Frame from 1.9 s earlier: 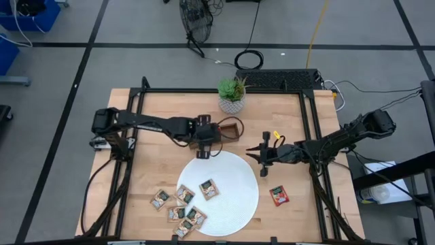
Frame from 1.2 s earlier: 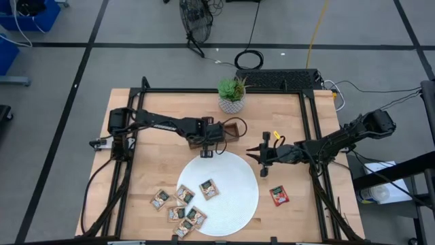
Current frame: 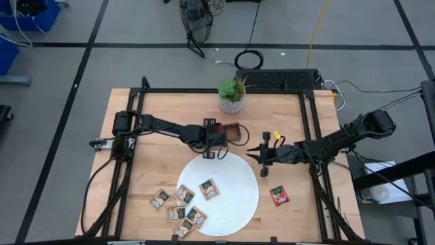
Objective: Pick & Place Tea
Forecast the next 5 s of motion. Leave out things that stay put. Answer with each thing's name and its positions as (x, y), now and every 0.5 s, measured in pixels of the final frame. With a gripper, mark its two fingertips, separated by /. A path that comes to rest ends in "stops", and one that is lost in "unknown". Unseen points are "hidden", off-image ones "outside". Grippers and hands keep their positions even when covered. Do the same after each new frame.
red tea packet: (279, 196) (279, 196) (279, 196) (279, 196) (279, 196) (278, 197) (272, 196) (270, 196) (259, 183) (249, 158) (240, 156)
robot's left gripper: (213, 138)/(213, 138) (218, 137)/(218, 139) (227, 136)/(227, 145) (233, 145)/(233, 158) (232, 152)/(232, 164) (233, 149)/(232, 162) (231, 151)/(231, 163) (232, 150)/(232, 163) (232, 150)/(232, 163) (233, 146)/(235, 159) (233, 147)/(235, 159)
robot's right gripper: (245, 153)/(246, 150) (245, 154)/(245, 151) (245, 167)/(244, 164) (272, 199)/(272, 189) (286, 201)/(291, 195) (280, 204)/(284, 201) (277, 196)/(280, 194) (278, 195)/(279, 195) (267, 191)/(267, 191) (254, 157)/(254, 157) (245, 153)/(245, 153)

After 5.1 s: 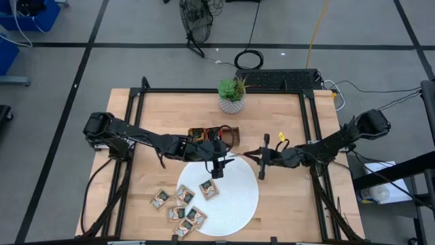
red tea packet: (237, 155) (236, 154) (229, 147) (219, 138) hidden hidden hidden (213, 139) stops
robot's left gripper: (233, 147)/(235, 159) (232, 141)/(234, 153) (234, 149)/(234, 149) (219, 138)/(219, 138) (216, 136)/(216, 136) (215, 139)/(215, 139) (214, 138)/(215, 142) (214, 134)/(216, 143) (214, 152)/(214, 163) (208, 151)/(209, 162) (198, 141)/(199, 152)
robot's right gripper: (243, 153)/(243, 153) (241, 154)/(241, 154) (241, 155)/(241, 155) (241, 155)/(242, 155) (242, 155)/(242, 155) (242, 156)/(242, 155) (242, 156)/(242, 155) (242, 156)/(242, 155) (241, 164)/(241, 163) (260, 152)/(260, 152) (284, 118)/(284, 117)

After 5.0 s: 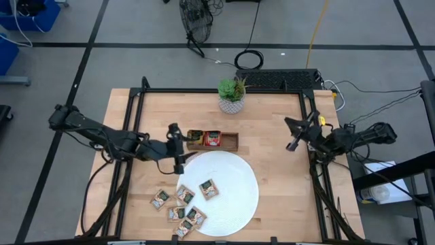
beige tea packet: (160, 199) (160, 199) (160, 199) (160, 199) (160, 199) (161, 200) (164, 198) (168, 194) (187, 169) (213, 138) (231, 132)
robot's left gripper: (198, 141)/(199, 152) (193, 138)/(194, 148) (169, 156)/(173, 163) (162, 183)/(169, 186) (154, 189)/(161, 191) (157, 197)/(164, 200) (157, 200)/(161, 202) (161, 198)/(161, 198) (196, 163)/(196, 163) (220, 139)/(220, 139) (232, 128)/(232, 128)
robot's right gripper: (284, 118)/(284, 117) (281, 123)/(281, 123) stops

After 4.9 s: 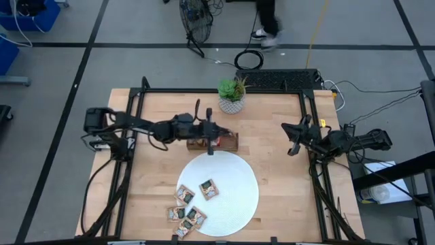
beige tea packet: (230, 133) (235, 125) (239, 127) (239, 127) (239, 127) (239, 127) (237, 128) hidden hidden hidden hidden
robot's left gripper: (231, 132)/(231, 132) (234, 123)/(234, 123) (237, 124)/(237, 124) (236, 124)/(236, 124) (237, 124)/(237, 124) (236, 125)/(236, 125) (224, 119)/(225, 131) (216, 117)/(219, 131) (213, 117)/(216, 130) stops
robot's right gripper: (280, 125)/(280, 125) (268, 125)/(269, 123) (238, 126)/(240, 119) (238, 130)/(240, 123) (238, 131)/(240, 125) (239, 128)/(239, 128) (240, 129)/(240, 129) (236, 133)/(236, 133) (229, 135)/(229, 135) stops

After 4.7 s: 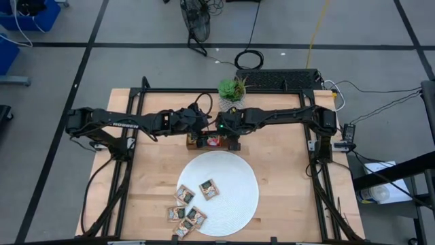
beige tea packet: (184, 195) (184, 195) (184, 195) (184, 195) (184, 195) (184, 195) (184, 195) (186, 195) (187, 196) (190, 193) (201, 166)
robot's left gripper: (213, 117)/(216, 130) (212, 117)/(216, 131) (212, 117)/(216, 131) (207, 121)/(210, 134) (189, 151)/(192, 162) (177, 178)/(185, 187) (173, 194)/(183, 200) (177, 193)/(187, 201) (179, 196)/(182, 198) (181, 197)/(181, 197) (200, 155)/(200, 156)
robot's right gripper: (229, 132)/(229, 132) (231, 135)/(231, 135) (228, 133)/(228, 131) (231, 129)/(232, 123) (238, 131)/(240, 125) (245, 141)/(246, 135) stops

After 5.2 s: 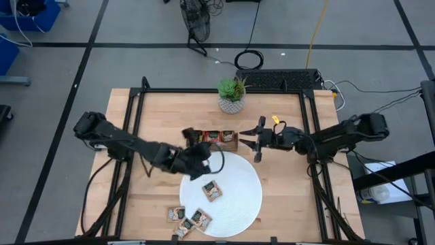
beige tea packet: (206, 152) (222, 138) (226, 135) (226, 135) (228, 135) hidden hidden hidden hidden hidden (232, 136)
robot's left gripper: (211, 143)/(211, 143) (218, 128)/(218, 128) (220, 129)/(220, 129) (213, 129)/(214, 131) (198, 127)/(199, 129) (196, 130)/(197, 132) stops
robot's right gripper: (239, 138)/(239, 133) (230, 139)/(231, 134) (230, 134)/(231, 132) (229, 133)/(229, 133) (234, 133)/(234, 133) (234, 138)/(234, 138) (232, 140)/(232, 140) (233, 141)/(233, 141) (232, 133)/(232, 131) (231, 134)/(231, 128) (224, 155)/(223, 148)

